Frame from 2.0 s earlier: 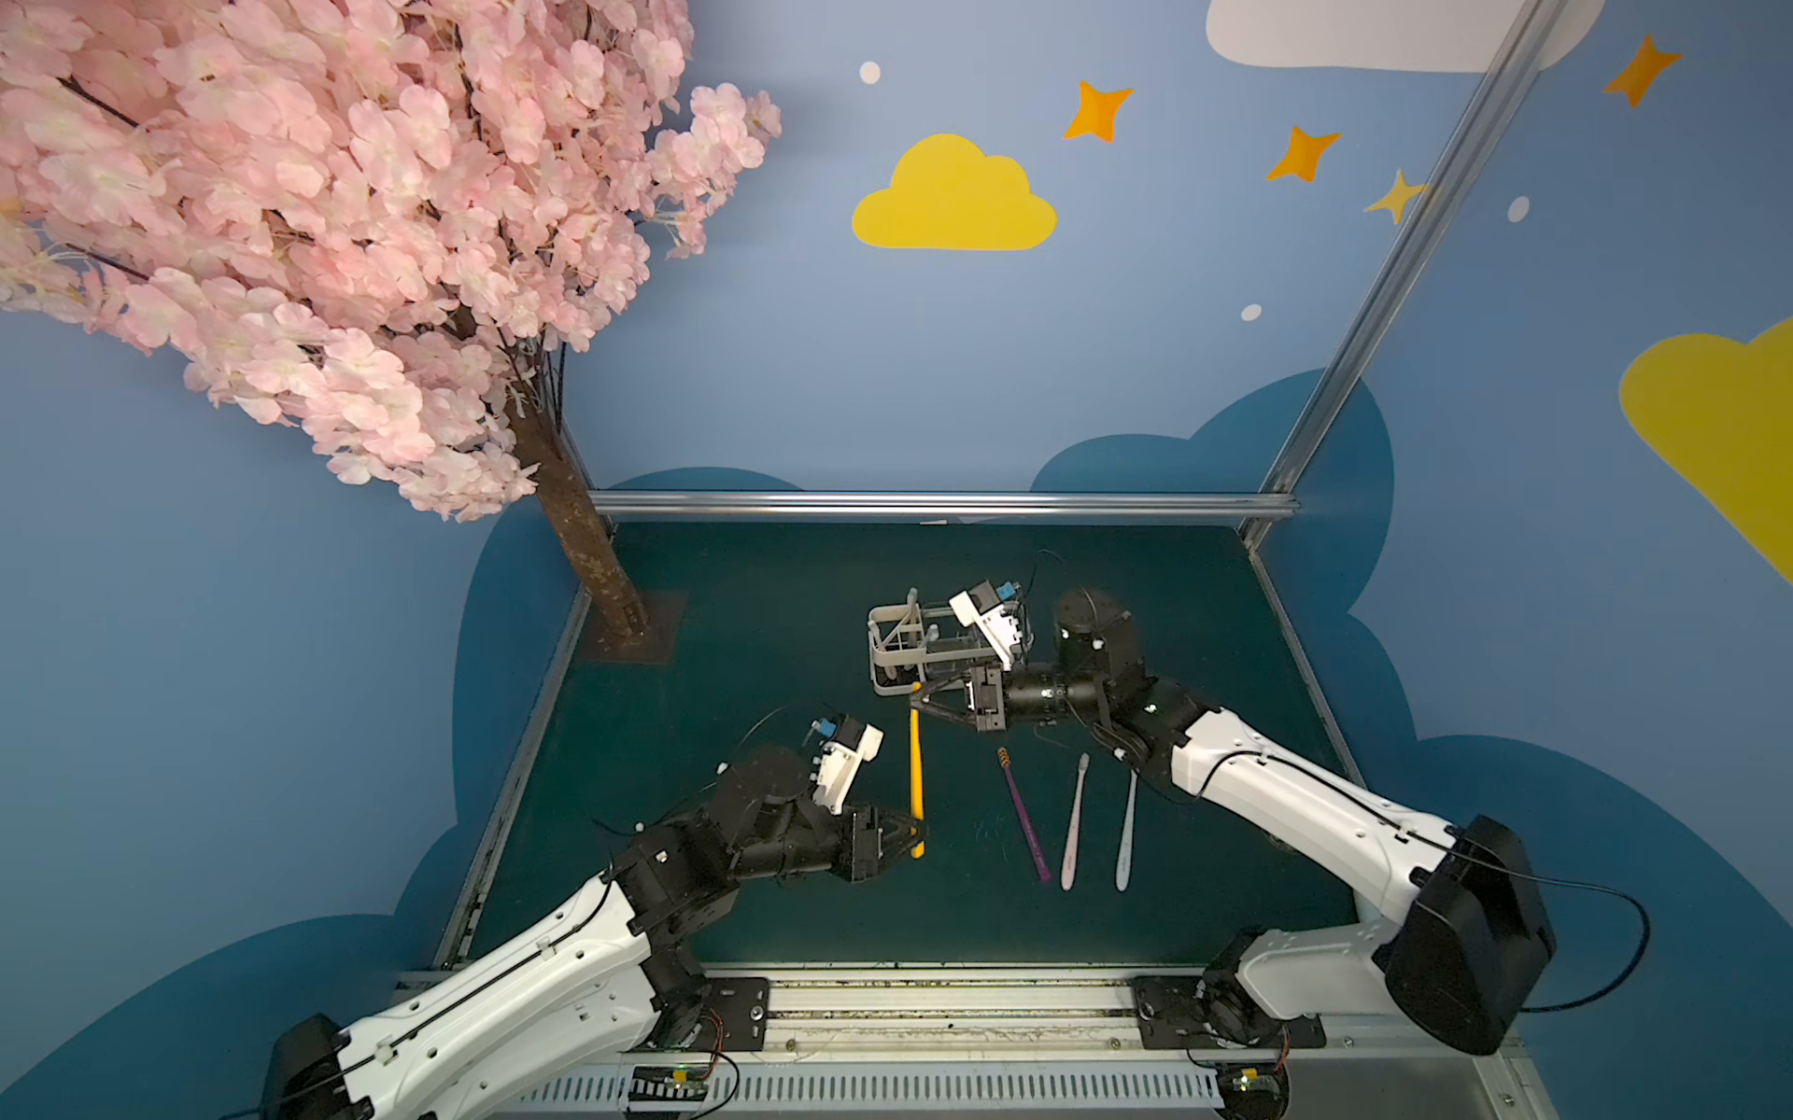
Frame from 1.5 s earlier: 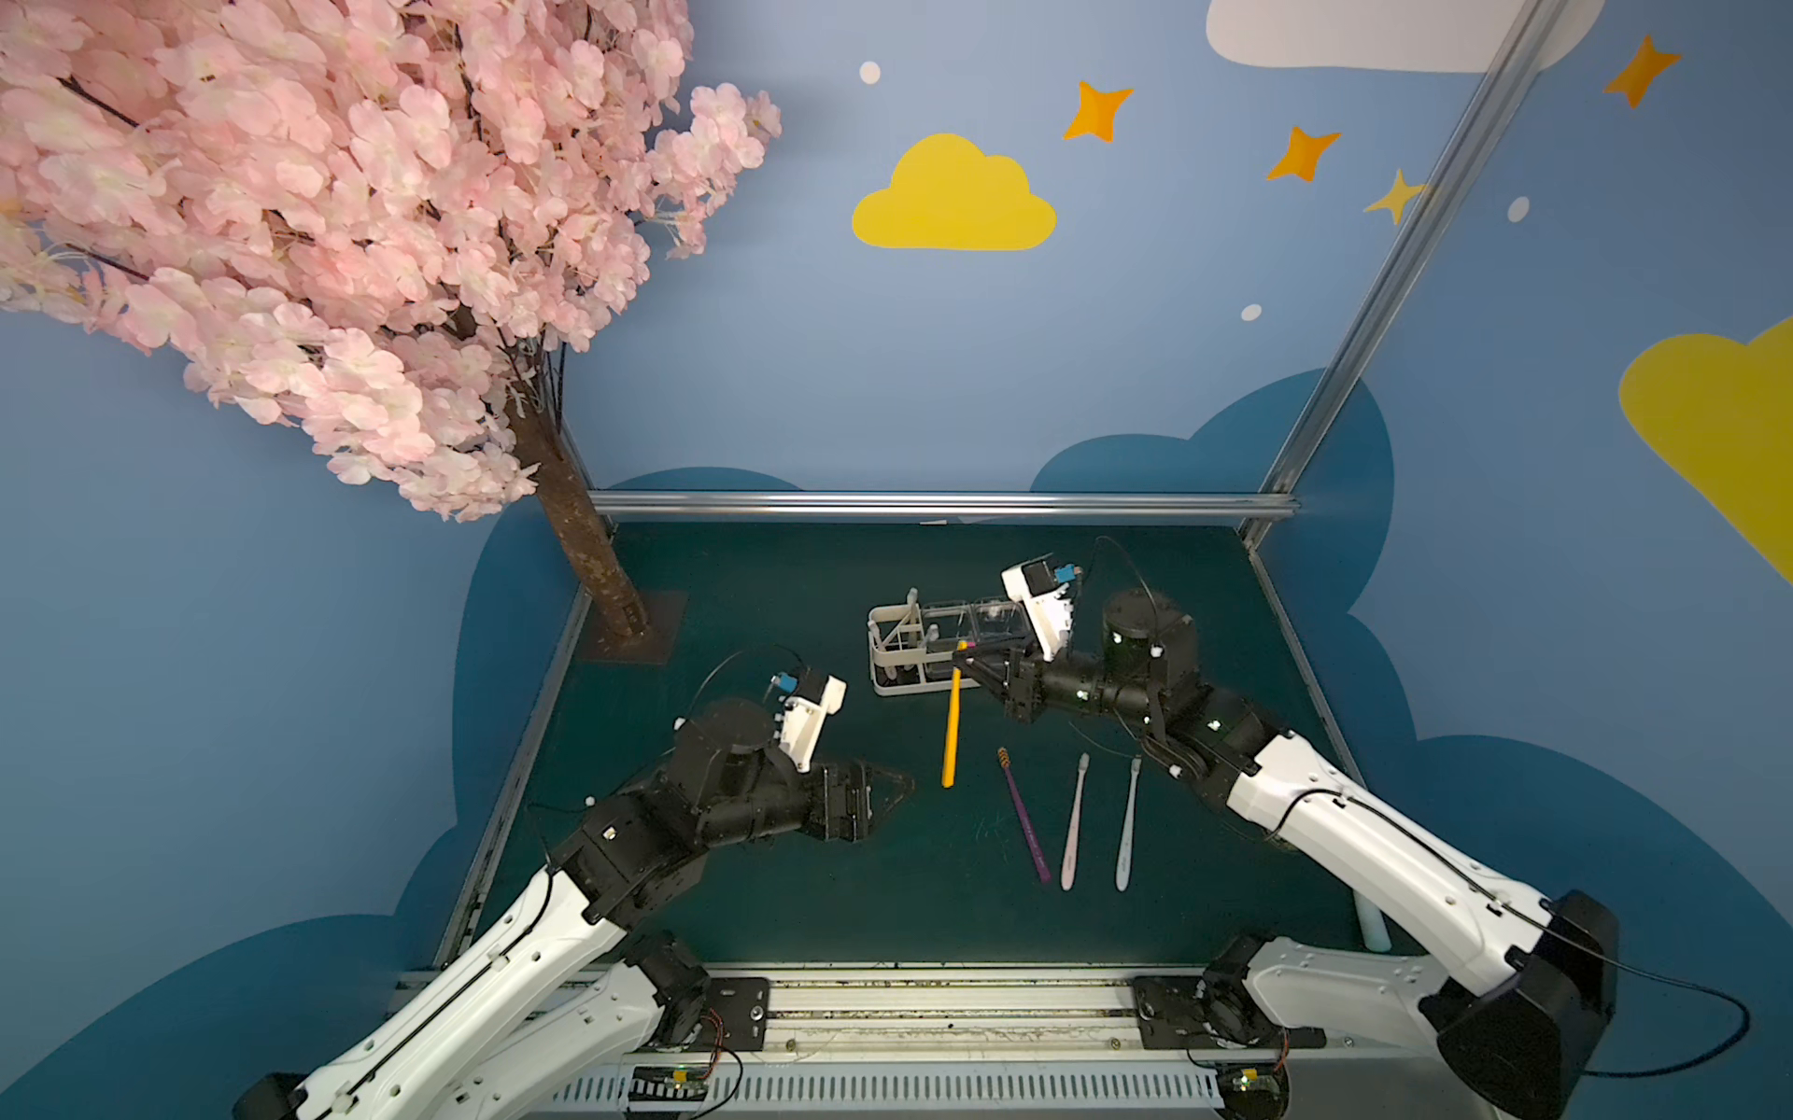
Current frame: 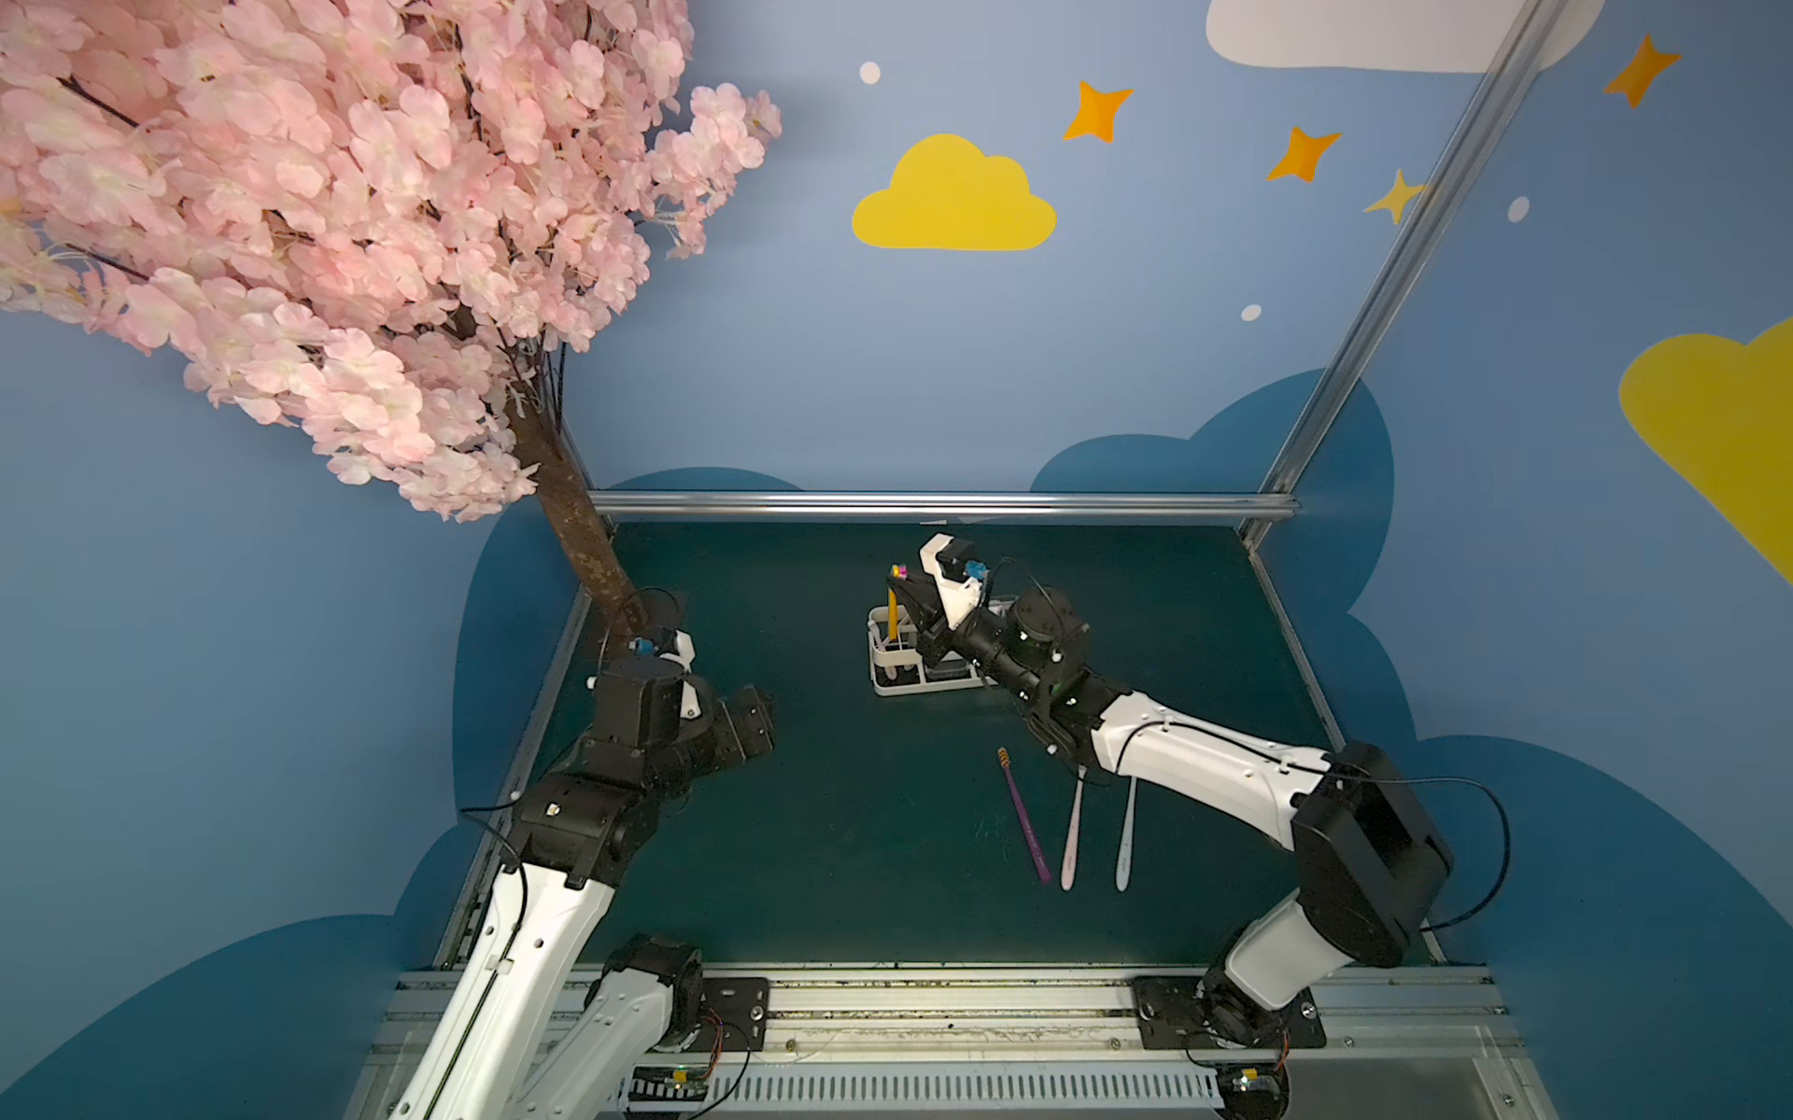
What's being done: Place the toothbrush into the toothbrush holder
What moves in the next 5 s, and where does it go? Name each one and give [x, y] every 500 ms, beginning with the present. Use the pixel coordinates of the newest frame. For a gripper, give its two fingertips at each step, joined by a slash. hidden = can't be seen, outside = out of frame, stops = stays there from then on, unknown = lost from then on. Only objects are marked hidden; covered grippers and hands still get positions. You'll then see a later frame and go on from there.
yellow toothbrush: [894, 608] [905, 610] [910, 619] [910, 632] stops
left gripper: [759, 694]/[773, 742] [756, 694]/[770, 742] [756, 694]/[770, 742] [756, 694]/[770, 742] [756, 694]/[770, 742] [756, 693]/[770, 740] [756, 690]/[770, 739] [762, 689]/[776, 738] [778, 695]/[789, 743] [800, 706]/[807, 755] [835, 720]/[843, 764]
right gripper: [896, 574]/[894, 585] [908, 574]/[905, 585] [910, 585]/[908, 596] [906, 603]/[903, 614] [907, 614]/[902, 624] [913, 619]/[900, 631] [923, 614]/[901, 629] [956, 612]/[932, 631] [988, 657]/[973, 682] [1010, 731]/[1007, 763] [1037, 788]/[1042, 827]

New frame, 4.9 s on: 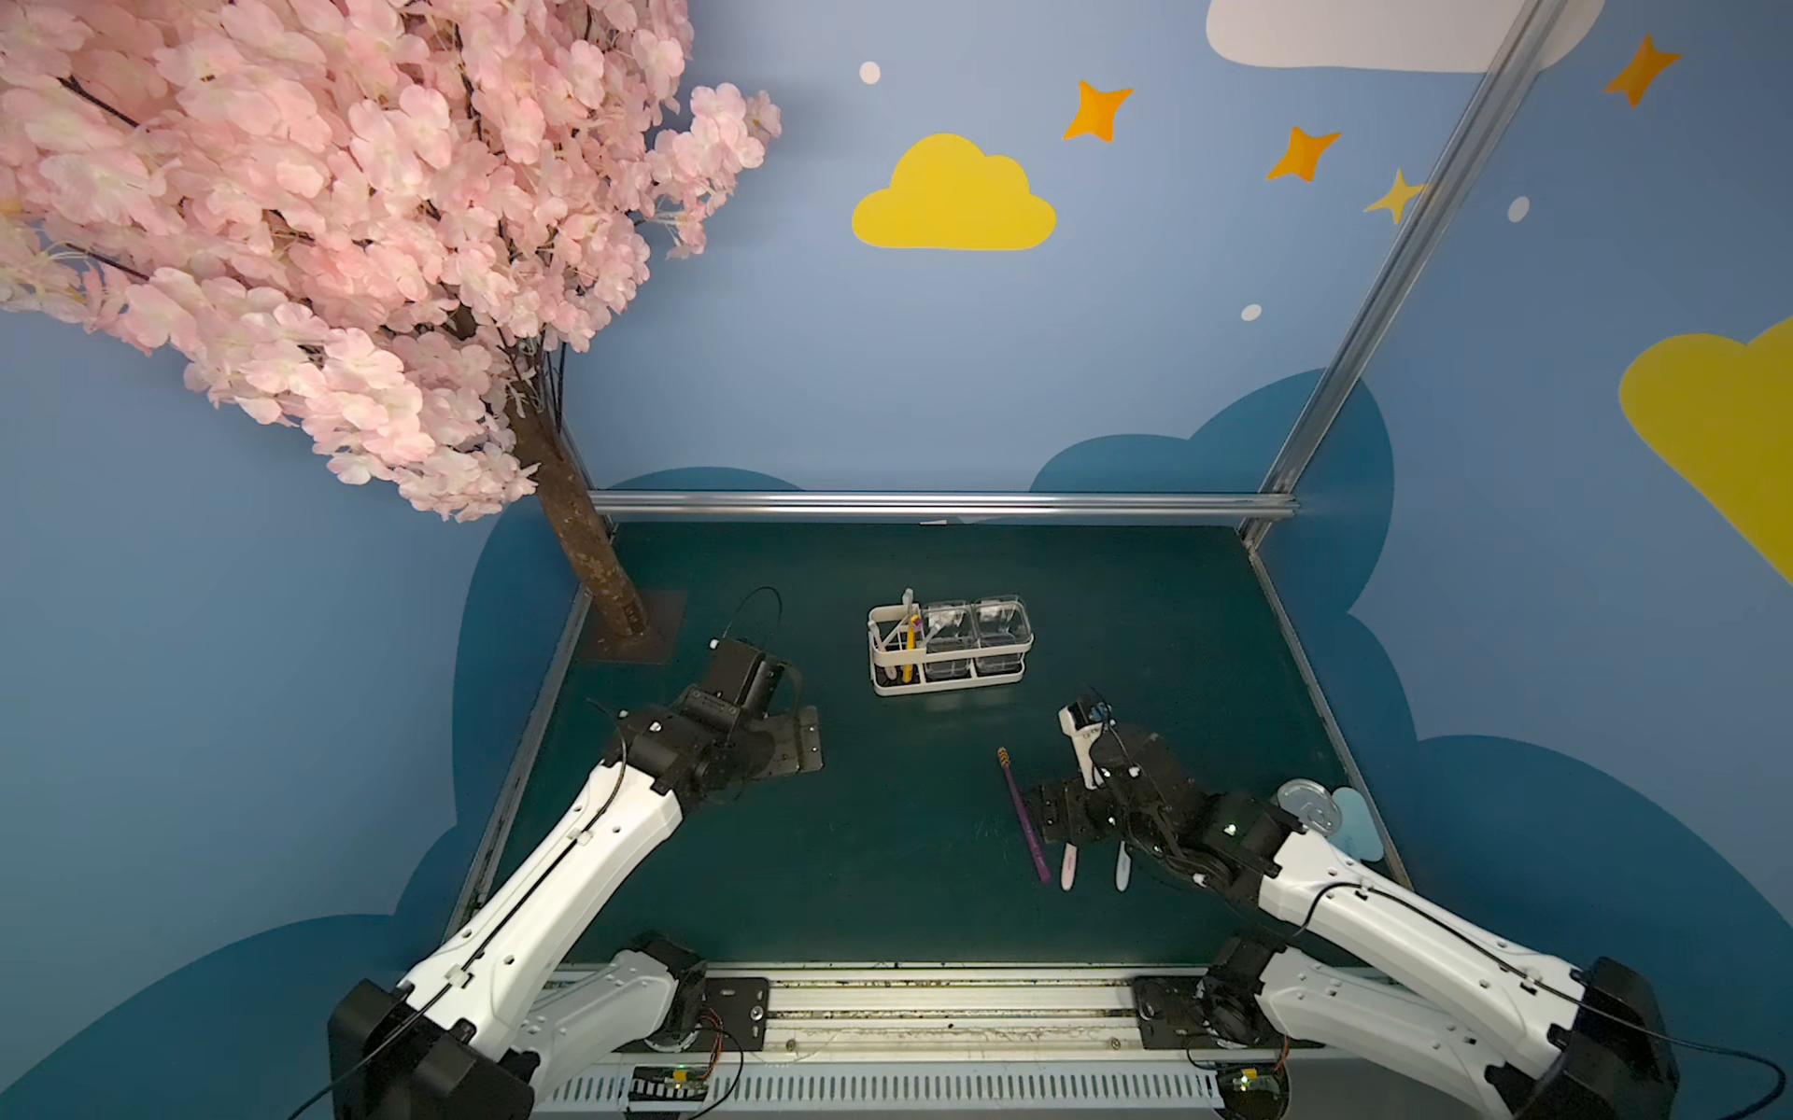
purple toothbrush: [1023, 815] [1023, 815] [1023, 815] [1023, 815] [1023, 815] [1023, 815] [1022, 815] [1014, 817] [988, 815] stops
left gripper: [818, 714]/[821, 764] [905, 742]/[931, 764] [975, 765]/[1021, 764] [978, 767]/[1025, 761] [982, 768]/[1024, 760] [992, 770]/[1017, 764] [997, 770]/[1011, 767] [993, 769]/[1007, 767] [974, 765]/[988, 765] stops
right gripper: [1028, 790]/[1034, 829] [1072, 782]/[1076, 821] [1110, 777]/[1113, 815] [1123, 781]/[1128, 818] [1121, 781]/[1126, 818] [1121, 781]/[1126, 818] [1123, 781]/[1128, 818] [1112, 785]/[1118, 821] [1071, 802]/[1076, 835] [1030, 811]/[1035, 839] [995, 819]/[1001, 843]

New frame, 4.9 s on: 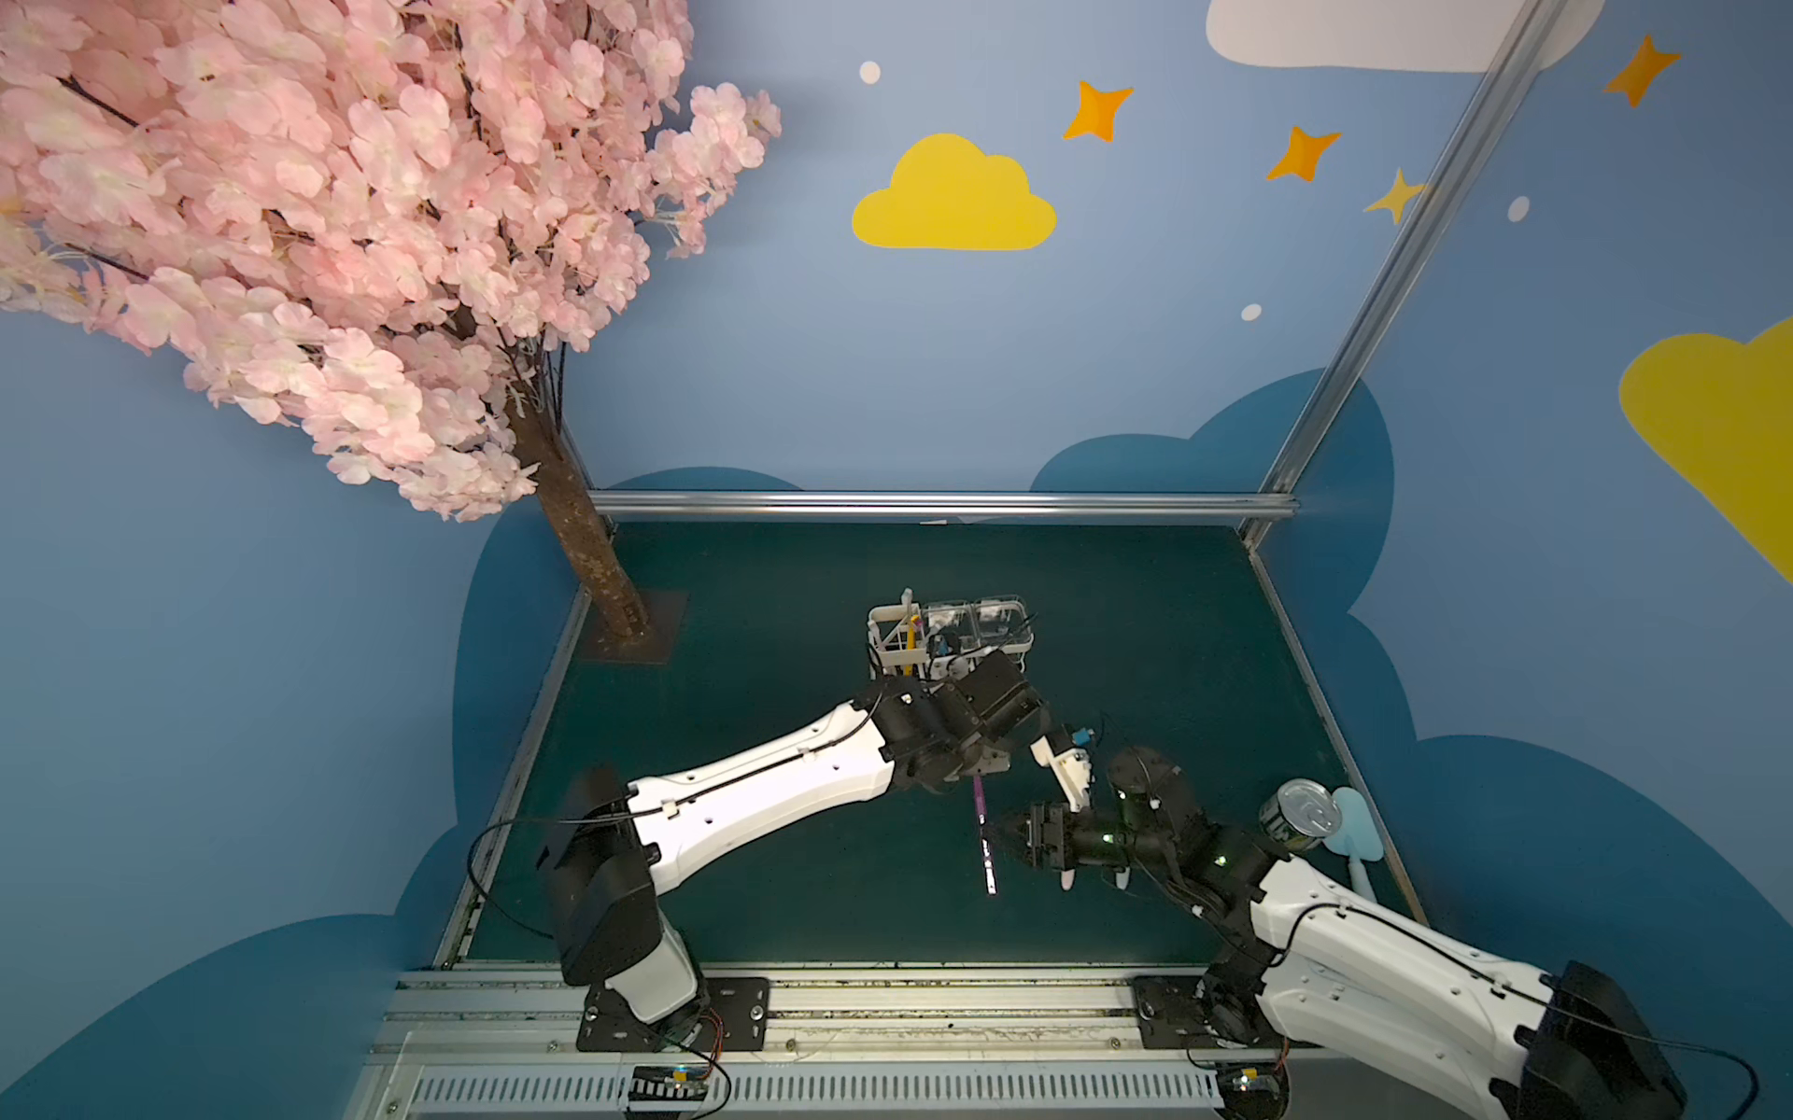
left gripper: [969, 770]/[983, 770] [965, 761]/[979, 761] [961, 745]/[975, 743] [959, 742]/[977, 739] [945, 716]/[965, 711] [922, 726]/[951, 702] [919, 748]/[950, 717] [919, 755]/[945, 727] [922, 756]/[942, 736] [926, 756]/[937, 746] [920, 742]/[928, 733]
right gripper: [997, 818]/[1003, 843] [983, 822]/[991, 845] [974, 828]/[980, 843] [972, 831]/[975, 843] [974, 837]/[977, 847] [980, 854]/[982, 864] [983, 866]/[986, 878] [981, 861]/[984, 872] [981, 860]/[983, 871] [980, 857]/[984, 871] [984, 845]/[990, 867]

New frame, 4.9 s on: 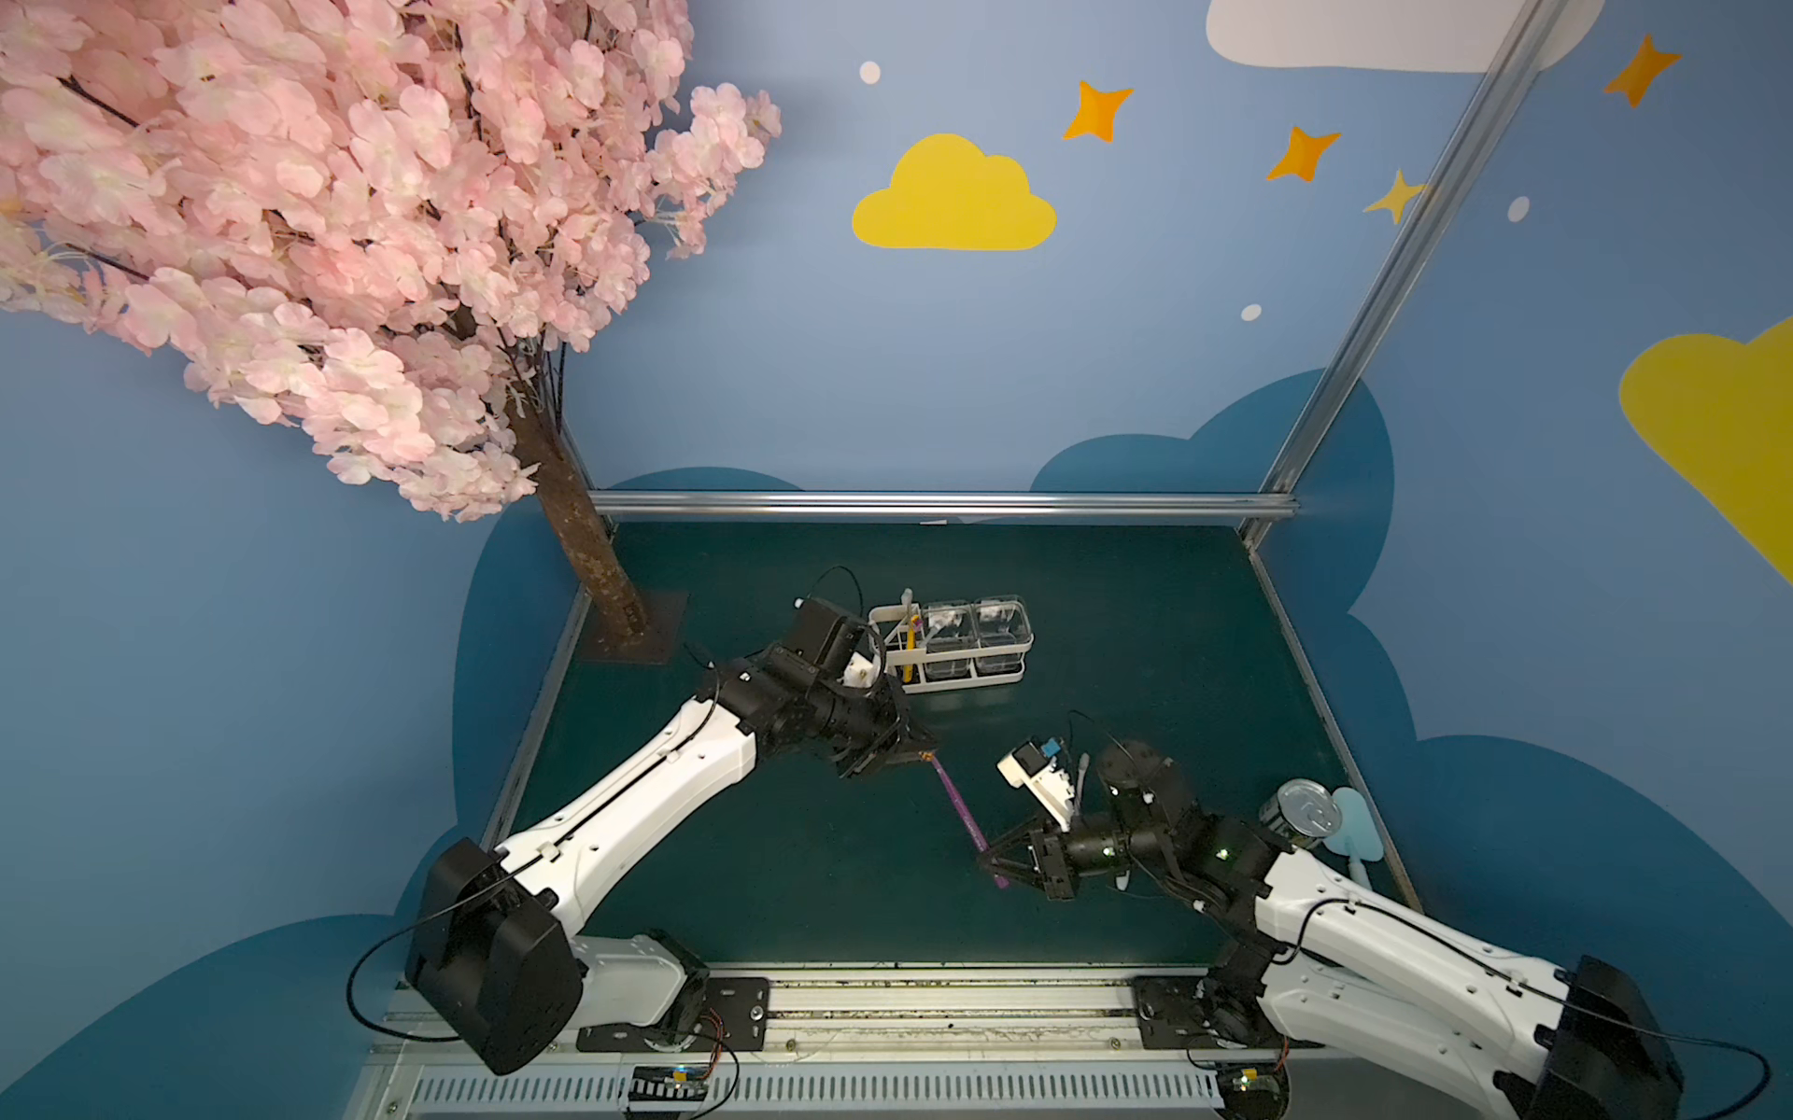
purple toothbrush: [964, 812] [943, 735] [916, 671] [888, 611] [869, 566] [887, 582] [894, 596] [896, 615] [896, 623] [896, 633] [896, 638]
left gripper: [924, 756]/[933, 748] [901, 684]/[907, 675] [883, 632]/[885, 622] [865, 586]/[863, 574] [856, 550]/[853, 538] [881, 558]/[889, 552] [891, 568]/[902, 566] [896, 589]/[907, 587] [896, 595]/[908, 593] [899, 605]/[910, 602] [896, 608]/[919, 608]
right gripper: [978, 851]/[986, 871] [1010, 819]/[1005, 852] [1015, 814]/[1007, 848] [1013, 816]/[1005, 848] [1010, 818]/[1002, 848] [1004, 818]/[996, 848] stops

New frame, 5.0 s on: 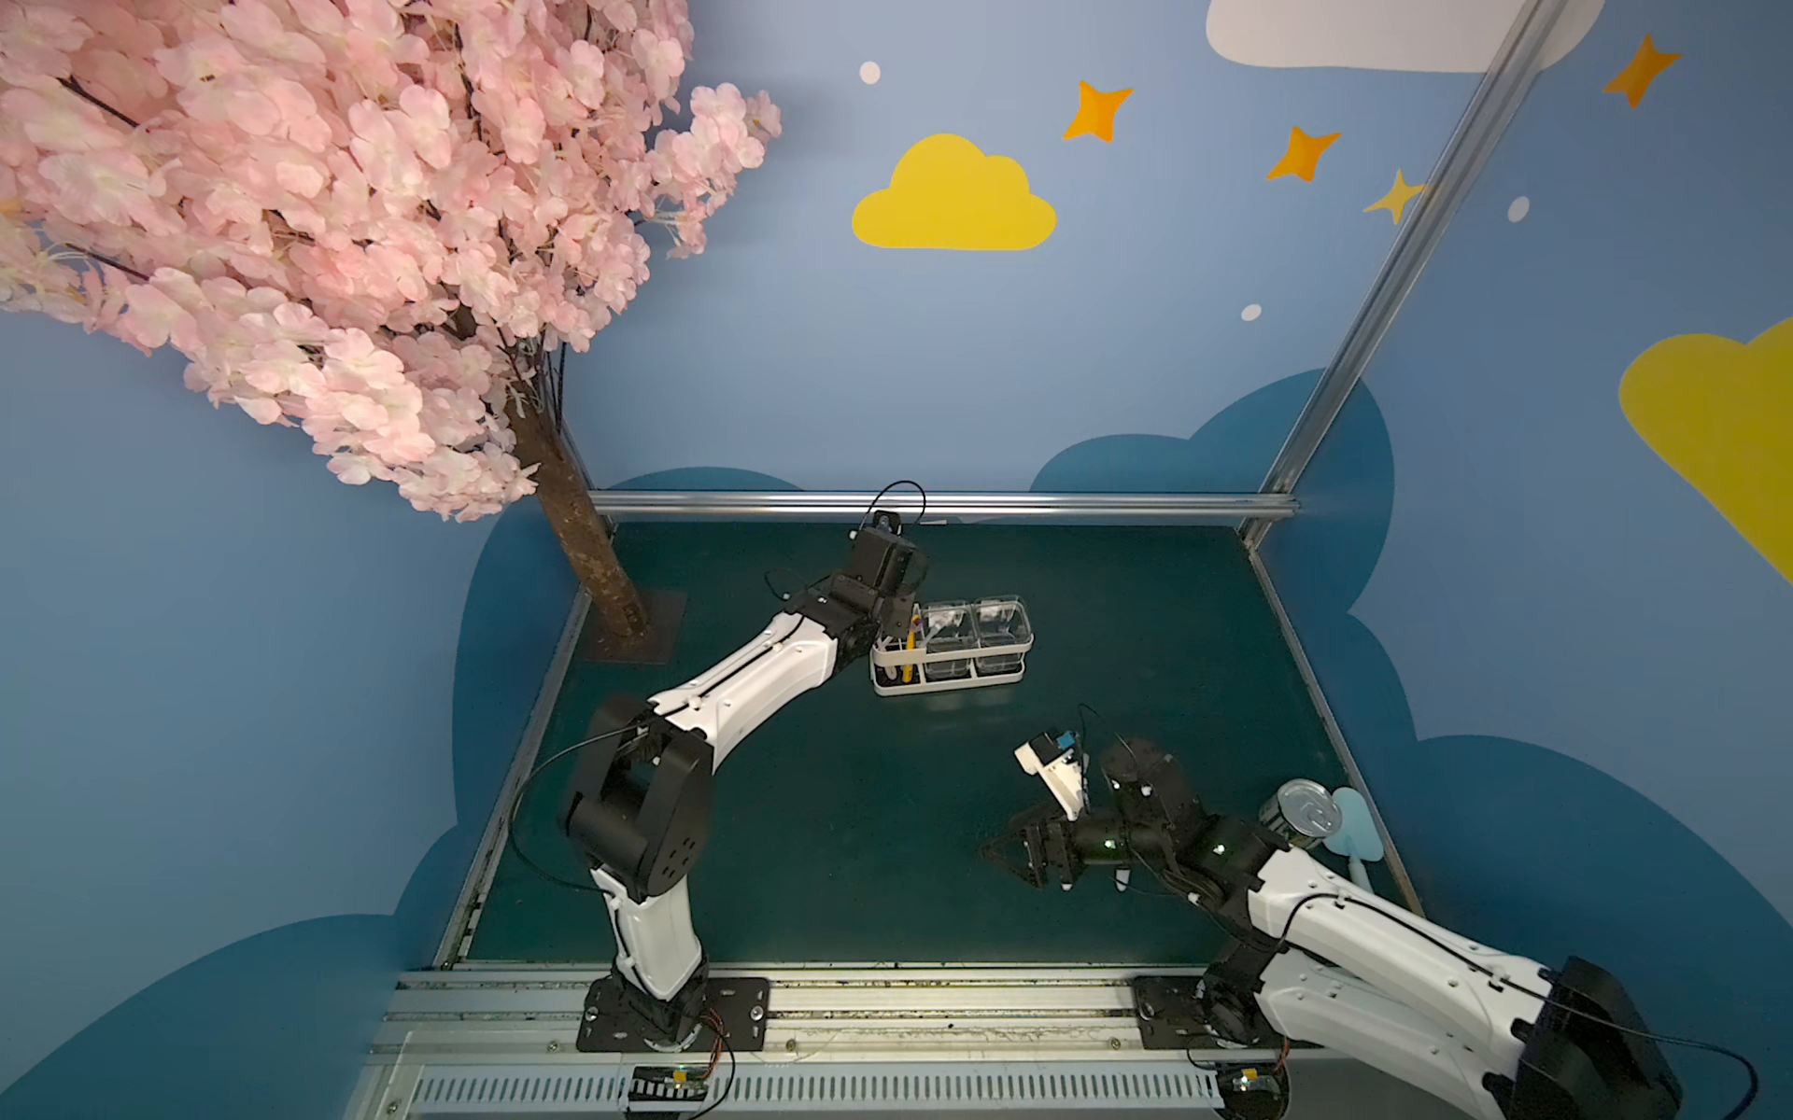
pale pink toothbrush: [1073, 823] [1073, 823] [1073, 823] [1073, 823] [1073, 823] [1073, 823] [1073, 823] [1082, 825] [1070, 808] [1056, 787] [1051, 776]
left gripper: [896, 608]/[919, 608] [896, 594]/[919, 575] [874, 598]/[881, 550] [846, 669]/[847, 613] [841, 686]/[839, 630] [838, 686]/[836, 630] [840, 686]/[837, 630] [843, 686]/[840, 630] [846, 689]/[845, 633] stops
right gripper: [995, 823]/[986, 851] [997, 819]/[989, 849] [1027, 784]/[1025, 813] [1054, 767]/[1079, 774] [1061, 769]/[1095, 772] [1062, 775]/[1096, 776] [1071, 776]/[1091, 776] [1078, 776]/[1090, 776] [1064, 755]/[1075, 756] [1051, 731]/[1062, 734] [1048, 720]/[1056, 725]

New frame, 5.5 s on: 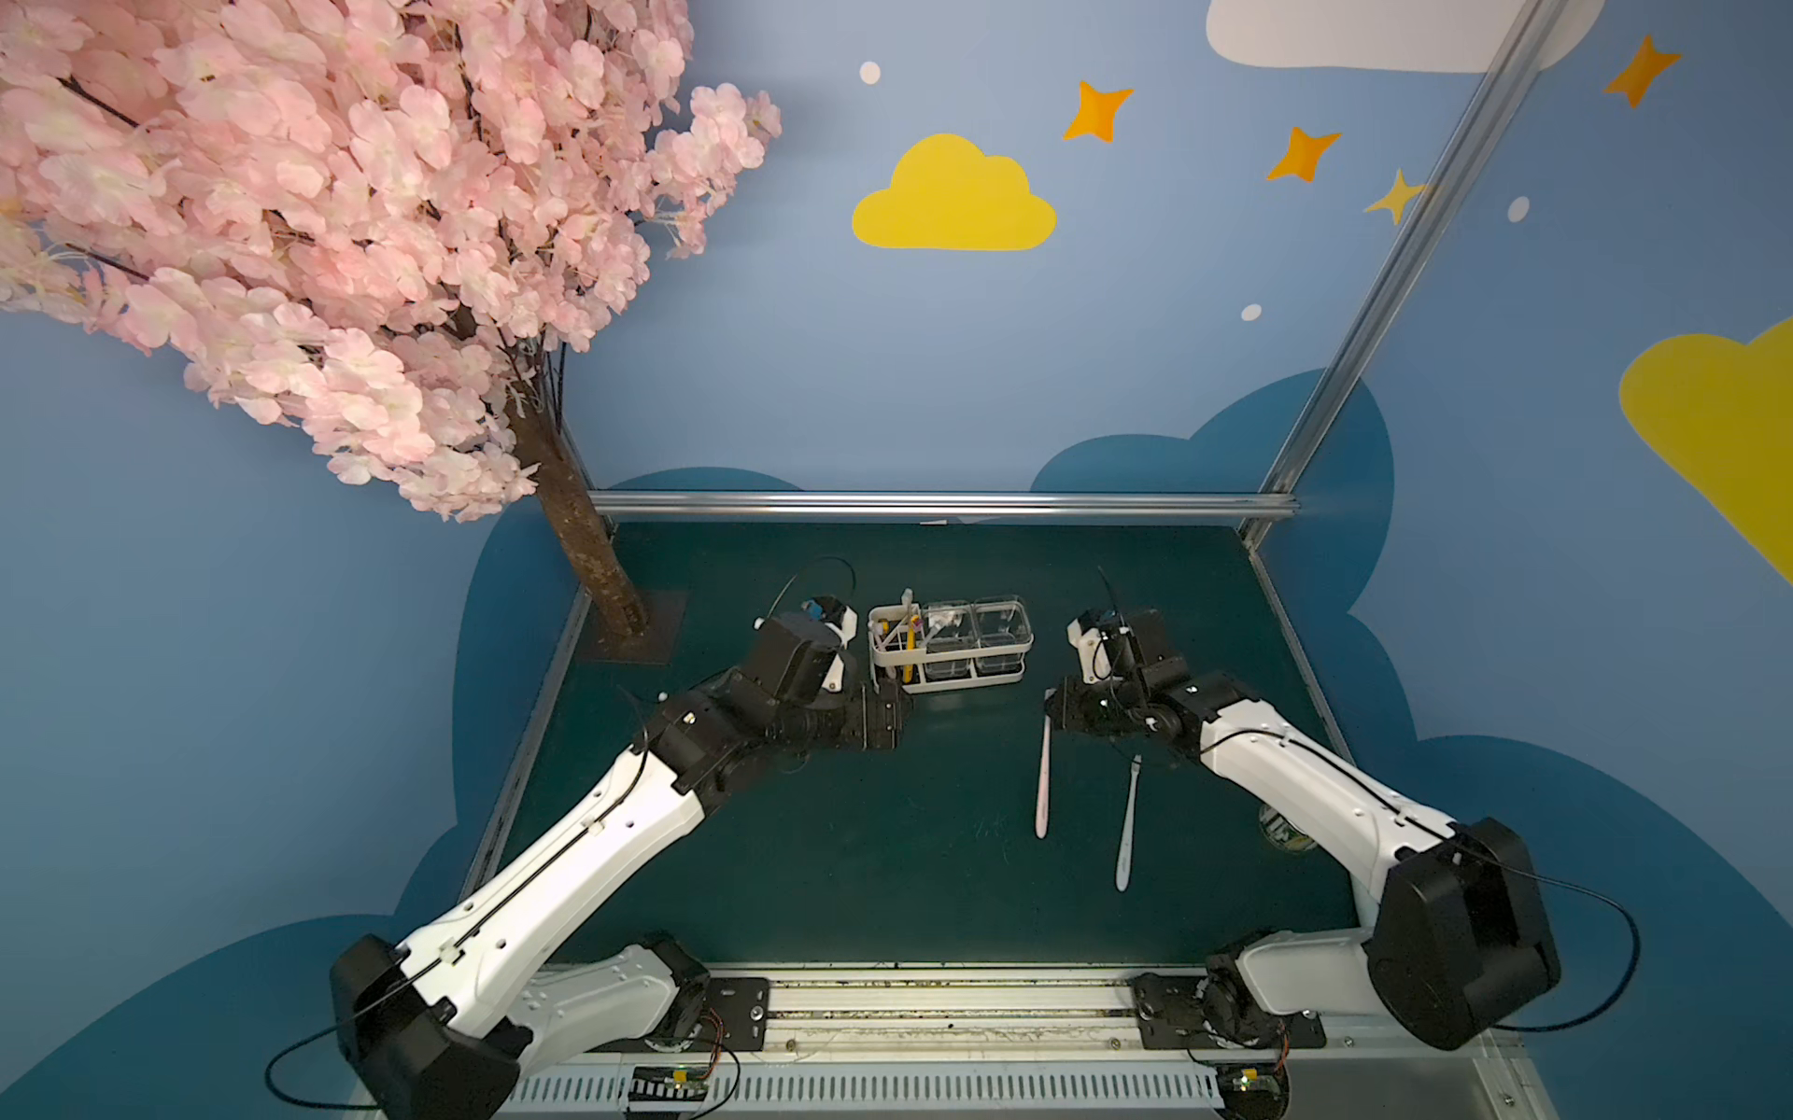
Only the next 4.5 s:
pale pink toothbrush: [1045, 764] [1041, 760] [1035, 756] [1029, 751] [1022, 747] [1022, 747] [1023, 748] [1023, 748] [1005, 749] [992, 750]
left gripper: [902, 742]/[902, 689] [972, 806]/[976, 767] [1004, 828]/[1009, 797] [1011, 823]/[1015, 797] [1017, 817]/[1020, 796] [1024, 811]/[1025, 797] [1025, 809]/[1025, 798] [1025, 809]/[1025, 798] [1001, 811]/[1003, 800] [983, 812]/[986, 801]
right gripper: [1042, 703]/[1051, 711] [1040, 695]/[1047, 705] [1036, 689]/[1042, 701] [1030, 686]/[1036, 697] [1025, 682]/[1030, 693] [1023, 680]/[1028, 692] [1023, 678]/[1028, 694] [1027, 673]/[1033, 699] [1036, 669]/[1039, 702] [1042, 666]/[1042, 703]

